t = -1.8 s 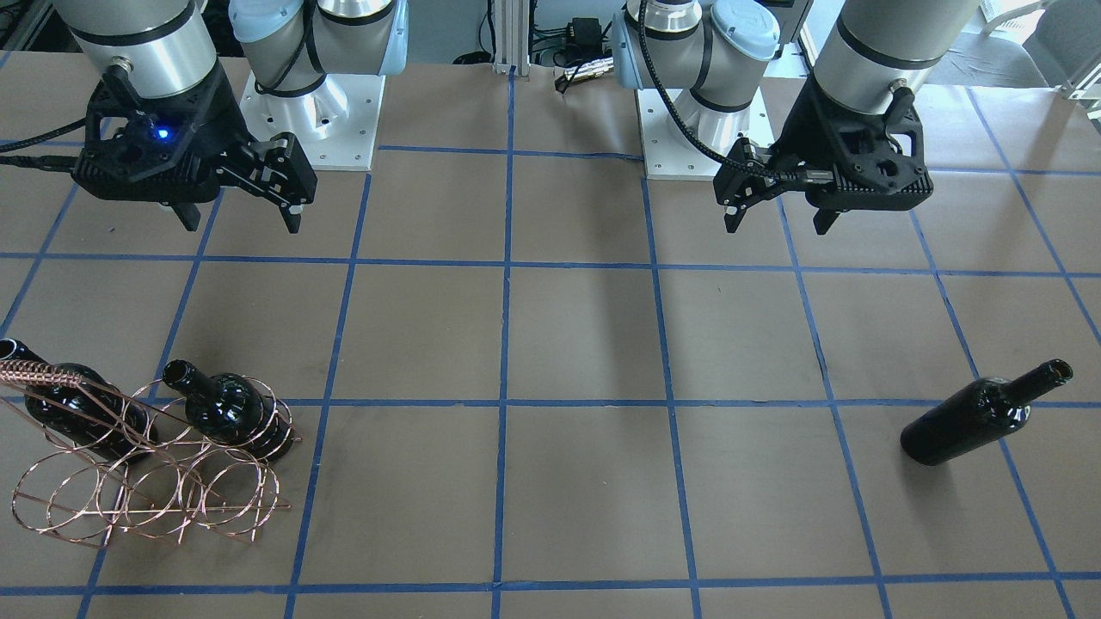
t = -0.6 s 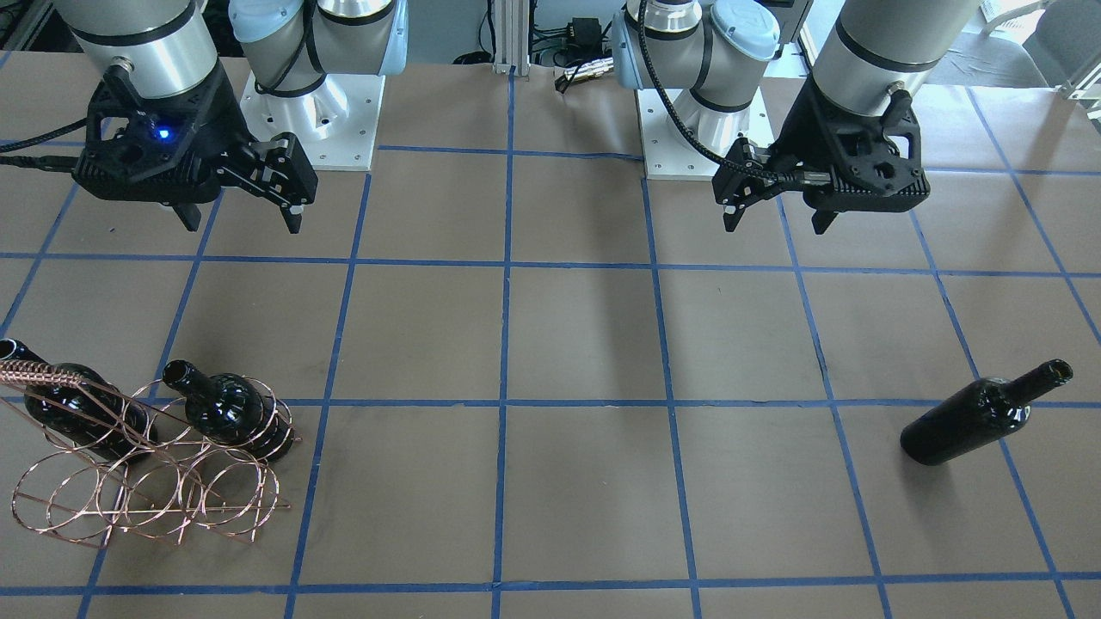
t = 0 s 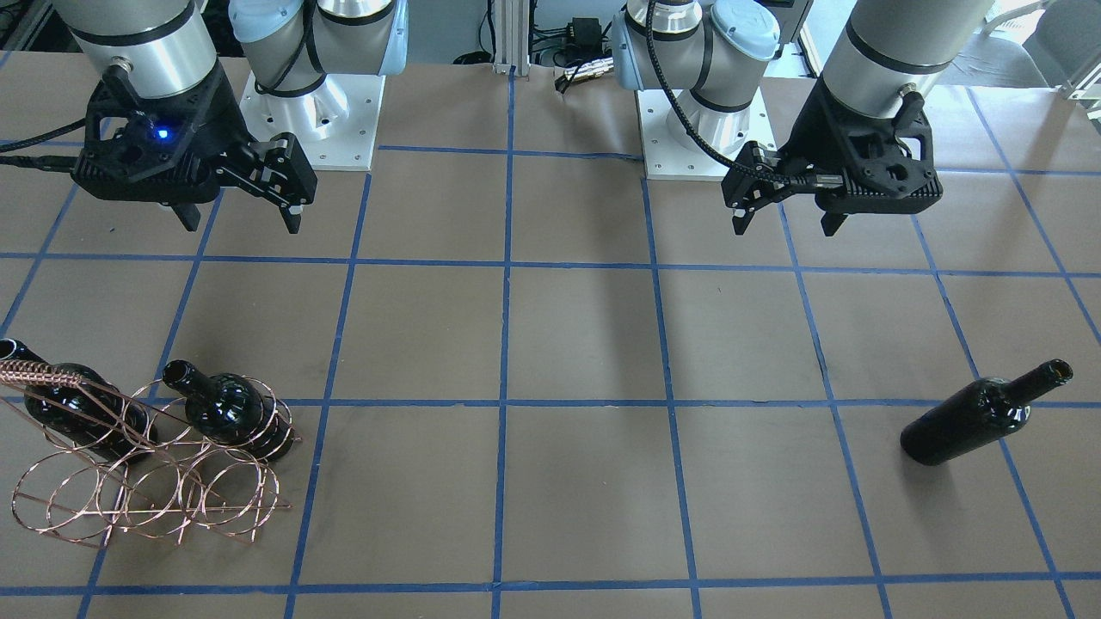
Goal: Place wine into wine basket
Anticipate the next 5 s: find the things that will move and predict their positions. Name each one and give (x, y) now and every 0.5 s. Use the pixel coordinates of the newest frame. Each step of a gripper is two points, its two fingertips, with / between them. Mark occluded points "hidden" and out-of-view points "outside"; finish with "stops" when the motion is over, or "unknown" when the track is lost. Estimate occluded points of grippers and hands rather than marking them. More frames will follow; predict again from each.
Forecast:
robot's left gripper: (821, 230)/(740, 229) (821, 230)/(739, 229) (820, 228)/(739, 227) (821, 228)/(740, 227) (822, 228)/(741, 227) (827, 228)/(746, 227) (942, 243)/(861, 242) (1094, 273)/(1010, 271) outside/(1062, 331) outside/(1037, 374) (1087, 392)/(1024, 390)

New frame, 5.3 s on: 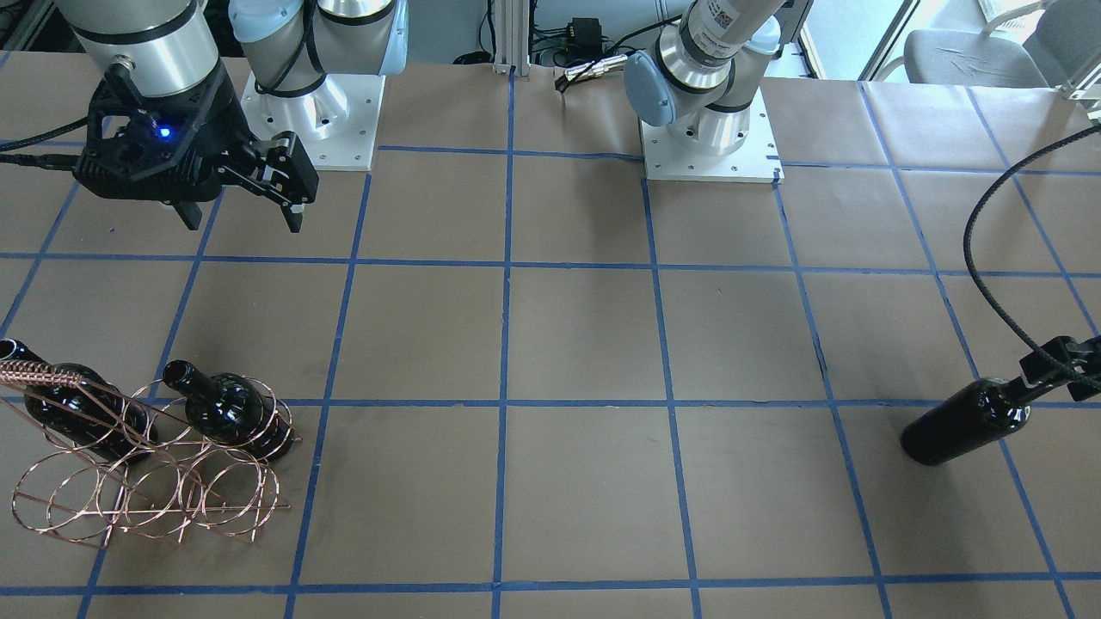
dark wine bottle: (979, 416) (976, 416) (972, 416) (940, 415) (908, 415) (850, 402) (717, 353) (619, 311) (595, 281) (586, 268) (585, 264)
robot's left gripper: (1072, 393)/(1018, 392) (1057, 389)/(1006, 388) (1034, 386)/(1008, 384) (1030, 376)/(1006, 375) (1009, 380)/(983, 378) (908, 372)/(881, 370) (744, 328)/(717, 325) (638, 269)/(612, 265) (612, 242)/(589, 236) stops

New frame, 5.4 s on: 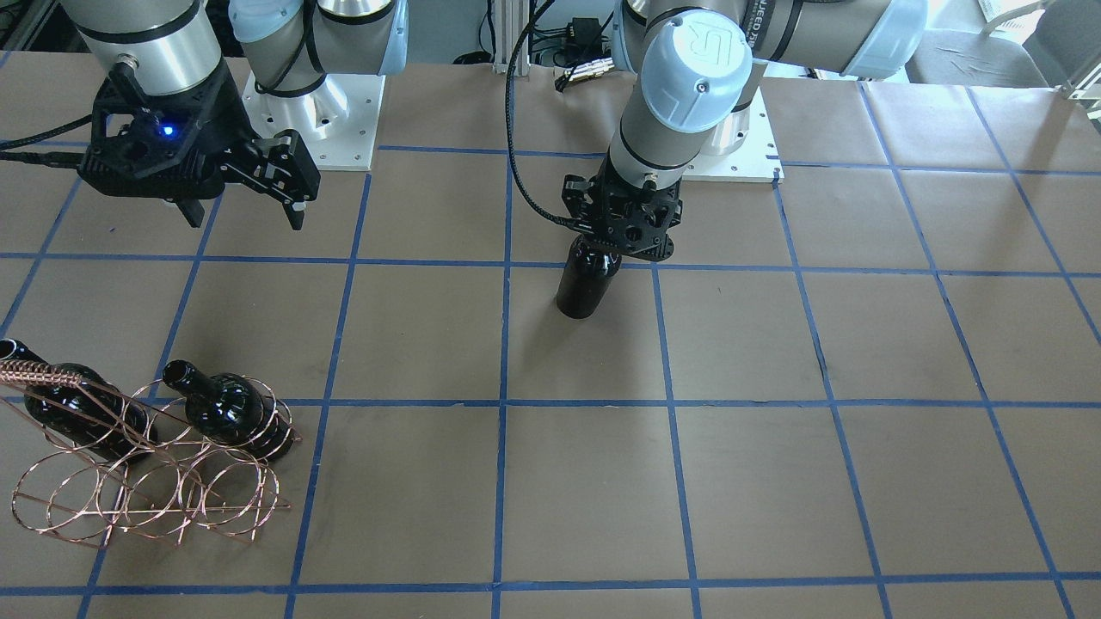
robot's left gripper: (616, 235)/(592, 230) (647, 220)/(579, 209) (765, 225)/(683, 224) (895, 245)/(812, 257) (918, 218)/(835, 227) (921, 209)/(838, 218) (919, 210)/(837, 219) stops
robot's right gripper: (295, 223)/(202, 218) (296, 223)/(203, 218) (300, 221)/(207, 215) (362, 207)/(273, 198) (496, 167)/(413, 158) (603, 169)/(527, 161) (623, 206)/(552, 198) (621, 222)/(554, 213) (615, 229)/(556, 220) (614, 232)/(562, 224) (611, 232)/(568, 226)

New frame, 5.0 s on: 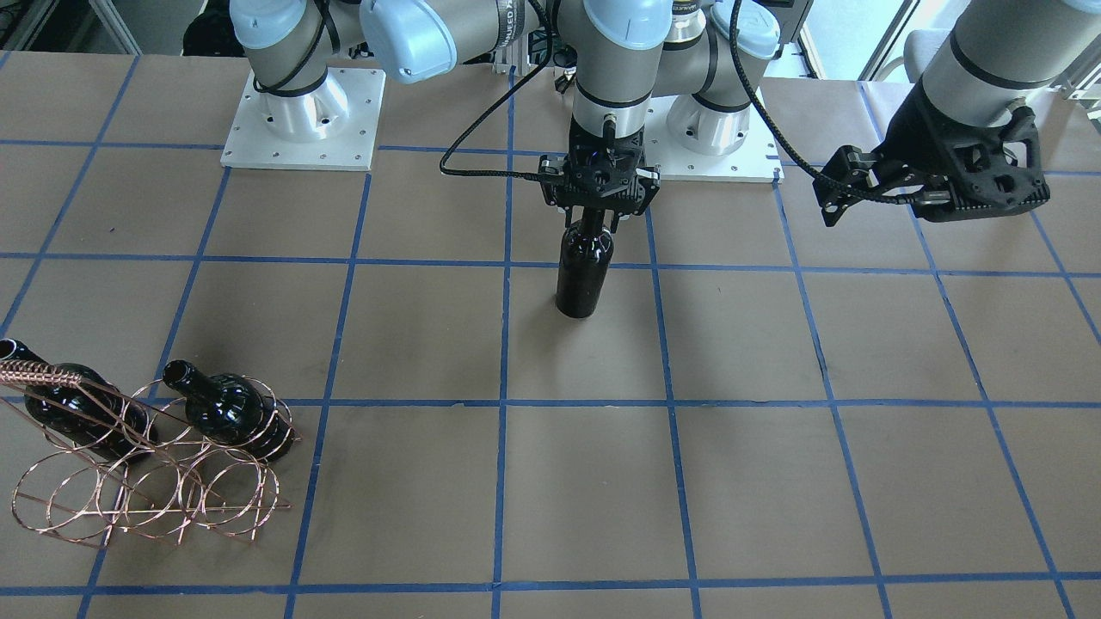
dark wine bottle: (585, 261) (587, 261) (590, 261) (579, 257) (522, 239) (421, 237) (284, 249) (147, 260) (74, 292) (73, 330) (81, 344)
robot's left gripper: (911, 211)/(830, 220) (911, 211)/(829, 220) (911, 211)/(829, 220) (910, 211)/(829, 219) (907, 211)/(826, 220) (862, 222)/(786, 227) (817, 215)/(740, 219) (810, 211)/(732, 214) stops
robot's right gripper: (610, 232)/(568, 226) (612, 228)/(572, 223) (607, 226)/(581, 223) (606, 224)/(582, 221) (567, 201)/(542, 197) (411, 163)/(381, 159) (224, 134)/(190, 133) (83, 151)/(45, 151) (29, 228)/outside (35, 270)/outside (45, 296)/(7, 298)

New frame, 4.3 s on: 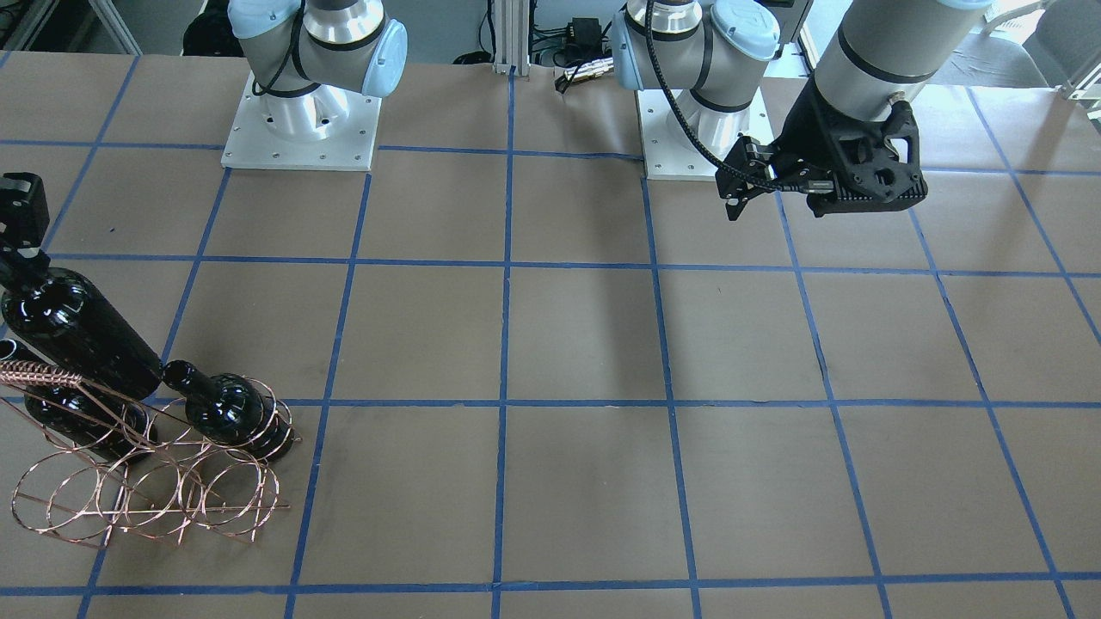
dark wine bottle: (71, 325) (79, 339) (87, 353) (95, 366) (105, 375) (116, 383) (129, 393) (143, 404) stops
robot's right gripper: (31, 261)/outside (44, 282)/(5, 284) (46, 311)/(8, 313) (51, 314)/(14, 316) (59, 325)/(23, 327) (65, 332)/(29, 334) (79, 353)/(45, 355) (101, 367)/(69, 368) (109, 370)/(75, 370) (113, 346)/(22, 342) (221, 239)/(125, 229)

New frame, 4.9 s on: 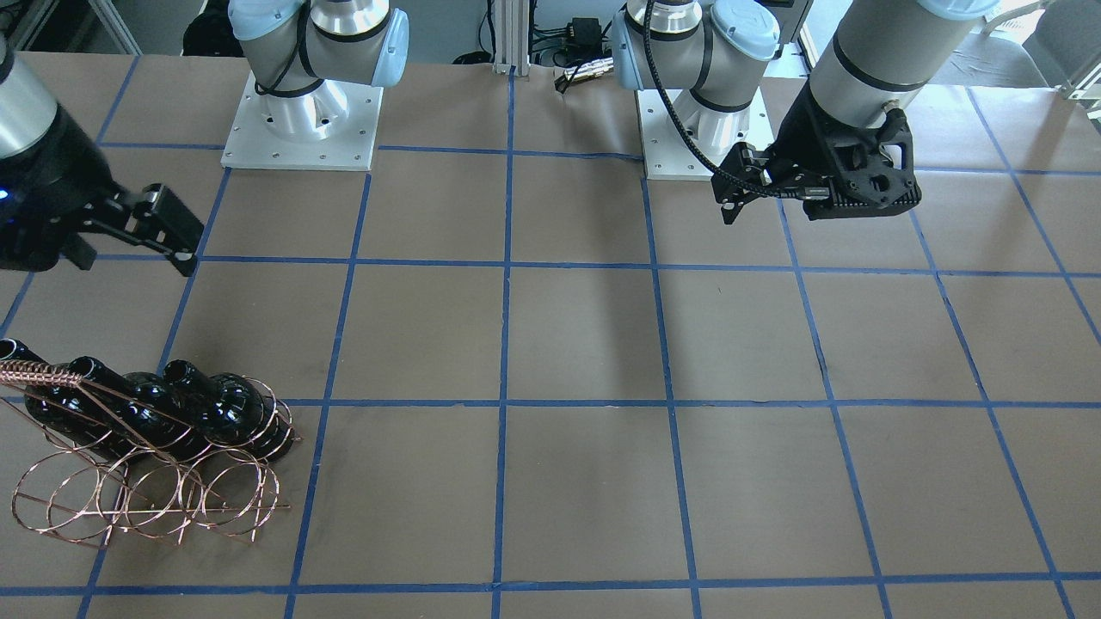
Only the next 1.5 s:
robot's right gripper: (183, 269)/(86, 260) (300, 187)/(204, 175) (303, 175)/(207, 166) (304, 178)/(208, 169)

